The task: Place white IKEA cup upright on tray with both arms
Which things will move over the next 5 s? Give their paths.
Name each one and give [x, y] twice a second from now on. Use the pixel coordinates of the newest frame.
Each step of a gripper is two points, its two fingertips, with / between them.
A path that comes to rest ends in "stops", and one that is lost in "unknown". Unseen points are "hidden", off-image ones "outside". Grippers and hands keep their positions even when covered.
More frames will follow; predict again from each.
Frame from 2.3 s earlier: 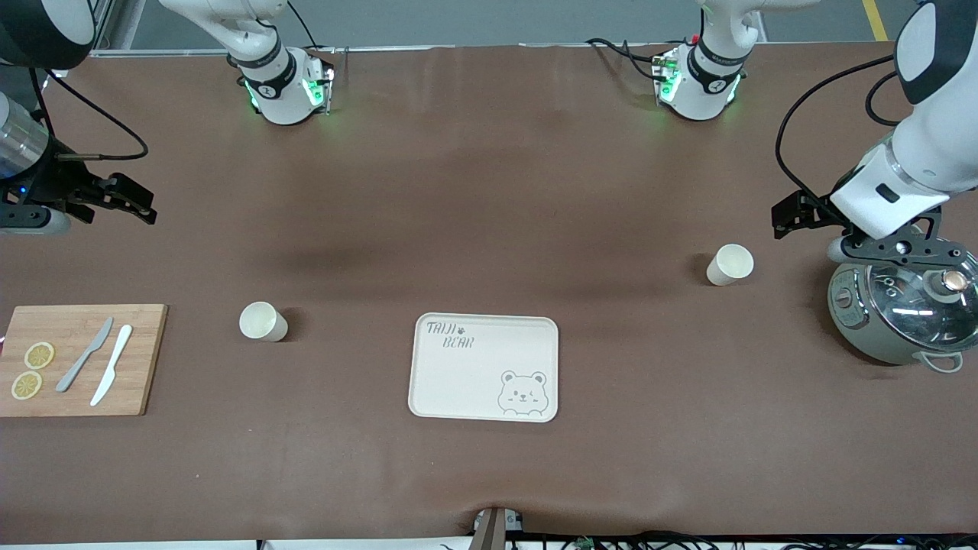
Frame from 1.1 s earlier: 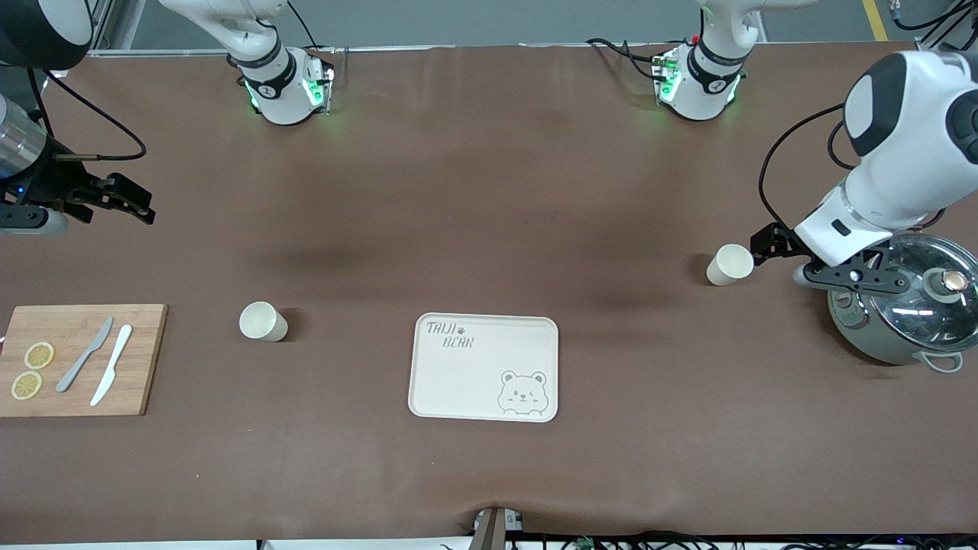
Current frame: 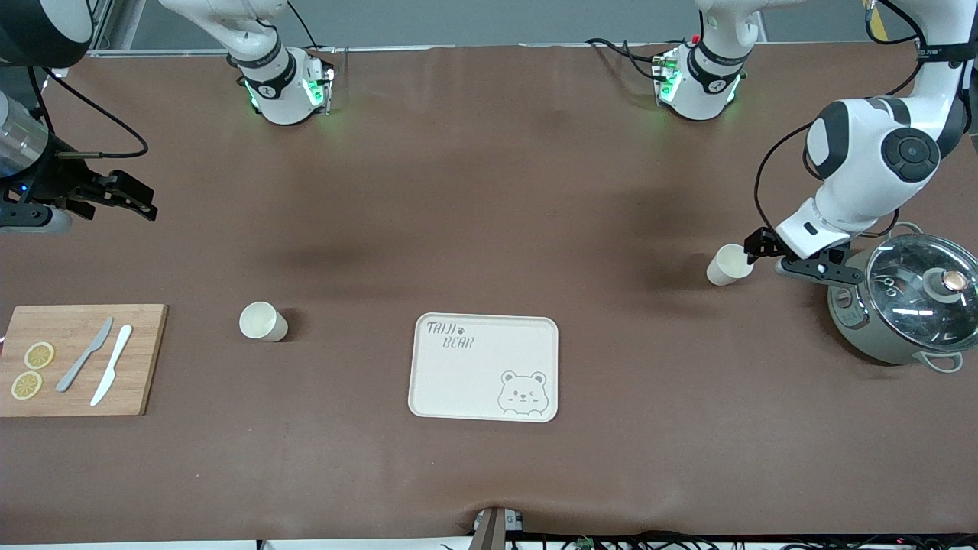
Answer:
white cup: [730, 266] [730, 266] [730, 266] [730, 266] [730, 266] [730, 266] [730, 266] [730, 266] [730, 267] [700, 285] [666, 305]
robot's left gripper: [751, 262]/[797, 271] [751, 260]/[795, 269] [745, 264]/[787, 273] [737, 267]/[778, 276] [727, 268]/[767, 277] [724, 268]/[764, 278] [732, 268]/[771, 278] [734, 273]/[754, 278] [742, 277]/[744, 277] [724, 289]/[726, 290] [686, 307]/[688, 307]

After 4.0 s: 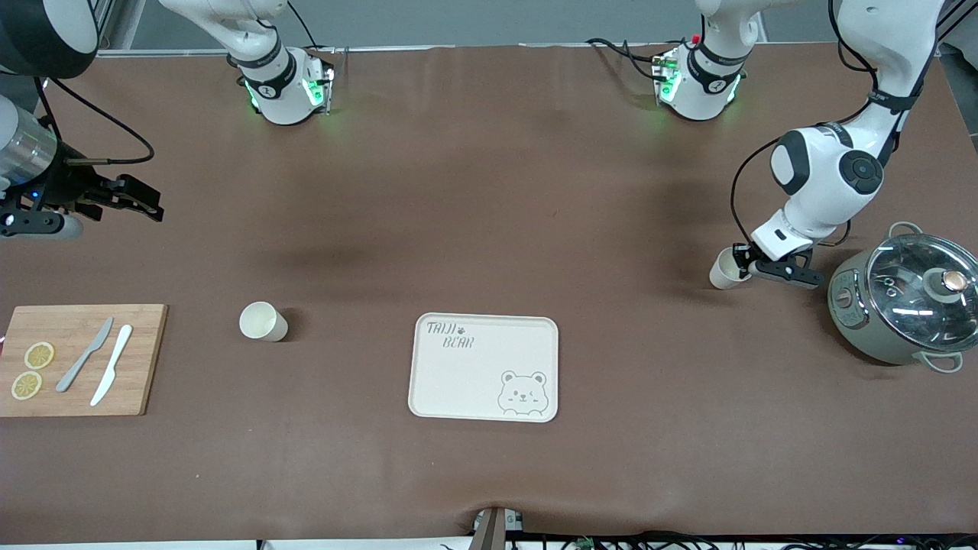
white cup: [730, 267] [697, 287] [664, 306] [630, 326] [595, 339] [566, 347] [543, 348] [524, 350] [518, 350] stops
robot's left gripper: [742, 277]/[744, 277] [722, 291]/[724, 291] [682, 308]/[684, 309] [642, 334]/[644, 334] [608, 346]/[610, 347] [580, 353]/[582, 354] [557, 354]/[559, 355] [538, 355]/[540, 355] [532, 355]/[534, 355] stops
robot's right gripper: [104, 216]/[160, 216] [104, 216]/[160, 216] [104, 216]/[160, 216] [95, 217]/[154, 217] [113, 263]/[172, 261] [145, 312]/[196, 311] [174, 329]/[221, 327] [195, 326]/[239, 324] [208, 323]/[250, 320] [219, 329]/[260, 326] [225, 330]/[260, 327]

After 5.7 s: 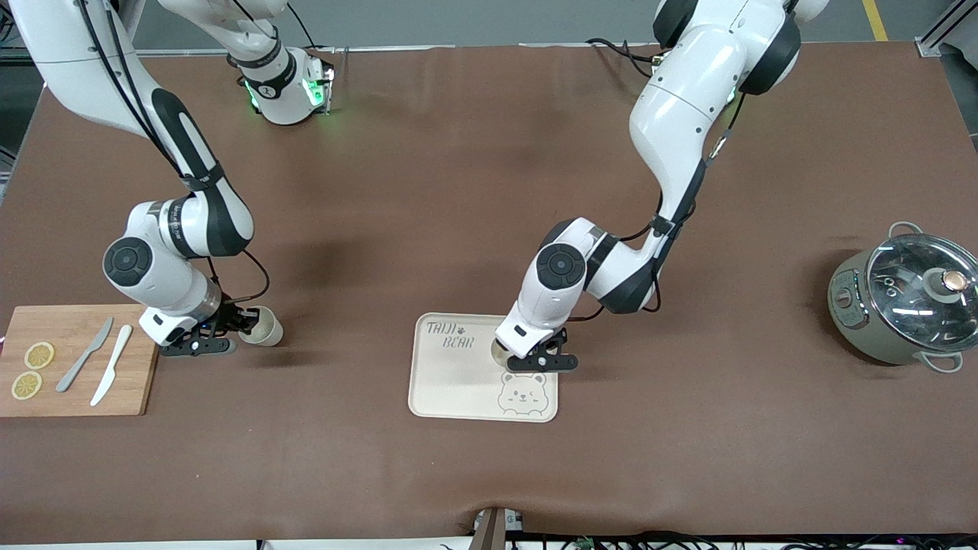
white cup: [260, 325] [257, 324] [264, 316] [308, 315] [355, 320] [395, 325] [414, 335] [425, 345] [433, 351] stops
robot's left gripper: [514, 353]/[530, 353] [510, 354]/[537, 353] [510, 357]/[537, 356] [509, 358]/[538, 357] [511, 351]/[554, 349] [532, 349]/[580, 348] [605, 359]/[656, 360] [682, 368]/[736, 370] [760, 350]/[817, 354] [786, 303]/[846, 307] [800, 260]/[861, 264]
robot's right gripper: [245, 330]/[247, 330] [244, 329]/[246, 329] [231, 316]/[233, 316] [297, 313]/[298, 313] [347, 313]/[348, 314] [388, 316]/[389, 317] [411, 330]/[412, 331] [422, 339]/[423, 340] [425, 343]/[426, 344] [428, 345]/[429, 346] [416, 339]/[436, 356]

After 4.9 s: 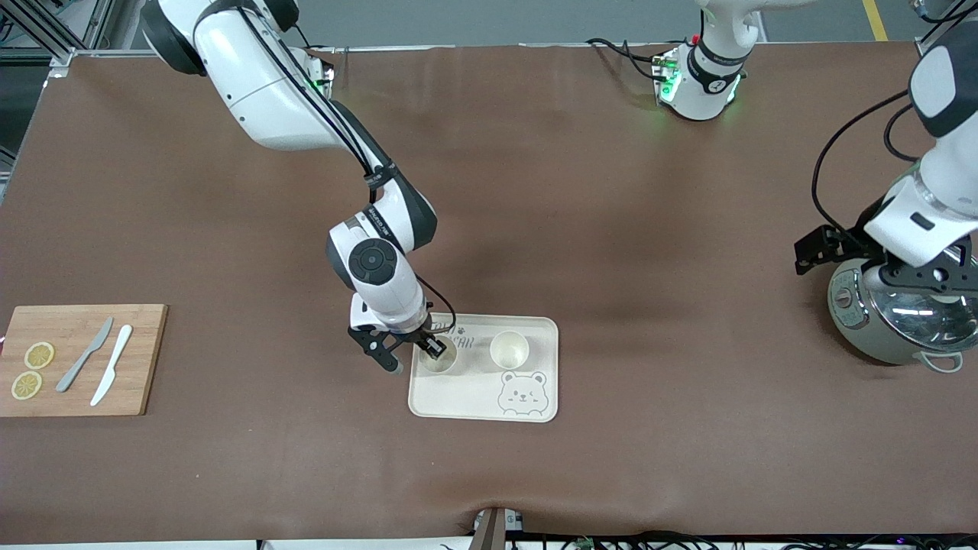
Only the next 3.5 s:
robot's left gripper: [800, 270]/[861, 274] [805, 238]/[868, 242] [774, 229]/[833, 234] [773, 210]/[832, 219] [773, 210]/[832, 218] [777, 218]/[836, 226] [775, 222]/[834, 230] [776, 226]/[834, 235]
robot's right gripper: [420, 340]/[435, 353] [401, 337]/[431, 364] [302, 319]/[343, 342] [149, 282]/[198, 291] [115, 252]/[165, 256] [123, 247]/[173, 250] stops

